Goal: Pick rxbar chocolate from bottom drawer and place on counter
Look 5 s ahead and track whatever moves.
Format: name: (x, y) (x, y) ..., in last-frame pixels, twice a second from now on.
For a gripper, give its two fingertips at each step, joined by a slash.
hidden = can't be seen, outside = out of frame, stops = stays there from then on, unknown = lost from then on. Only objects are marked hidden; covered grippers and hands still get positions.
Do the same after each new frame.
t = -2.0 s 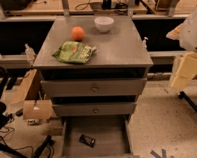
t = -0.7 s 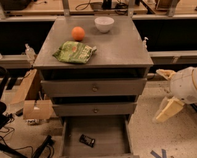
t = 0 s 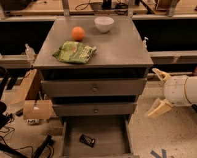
robot gripper: (153, 69)/(146, 116) (150, 72)/(143, 119) (141, 83)/(133, 126) (129, 98)/(121, 135) (122, 105)/(114, 139) (119, 108)/(112, 141) (115, 111)/(108, 142) (110, 116)/(102, 145) (104, 122)/(97, 148) (102, 122)/(95, 148) (98, 123)/(91, 148)

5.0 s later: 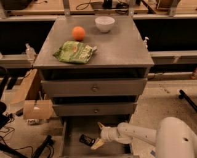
robot gripper: (98, 123)/(91, 148) (94, 124)/(88, 149) (91, 126)/(85, 151) (88, 128)/(83, 152) (87, 129)/(82, 153) (87, 129)/(81, 151) (86, 131)/(81, 146) (85, 133)/(82, 141) stops

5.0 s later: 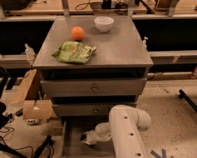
black rxbar chocolate bar: (87, 141) (88, 141) (92, 143) (96, 143) (95, 144) (94, 144) (94, 144) (94, 140) (94, 135) (98, 125) (105, 118)
robot gripper: (84, 133)/(82, 141) (84, 134)/(82, 142) (87, 136)/(86, 142) (90, 137)/(89, 142) (89, 138)/(89, 142) (89, 138)/(89, 141) (89, 138)/(89, 141) (89, 134)/(89, 136) (89, 128)/(89, 131) (93, 118)/(93, 121) (101, 111)/(100, 114)

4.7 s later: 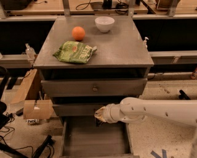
black rxbar chocolate bar: (99, 119) (107, 118) (109, 115) (108, 108) (110, 97) (108, 74) (108, 55) (107, 43) (110, 35) (117, 28) (123, 30)
robot gripper: (95, 113)/(95, 115) (104, 110)/(103, 113) (106, 107)/(105, 109) (106, 100)/(105, 103) (106, 88)/(105, 91) (104, 62)/(103, 66) (104, 41)/(102, 45) (104, 27)/(102, 31) (108, 19)/(106, 23) (114, 13)/(113, 16) (121, 16)/(119, 18)

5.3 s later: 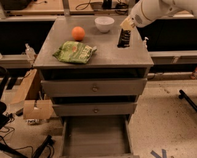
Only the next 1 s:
black rxbar chocolate bar: (124, 37) (121, 45) (119, 47)
robot gripper: (121, 23)/(120, 26) (118, 32)/(117, 35) (117, 34)/(115, 36)

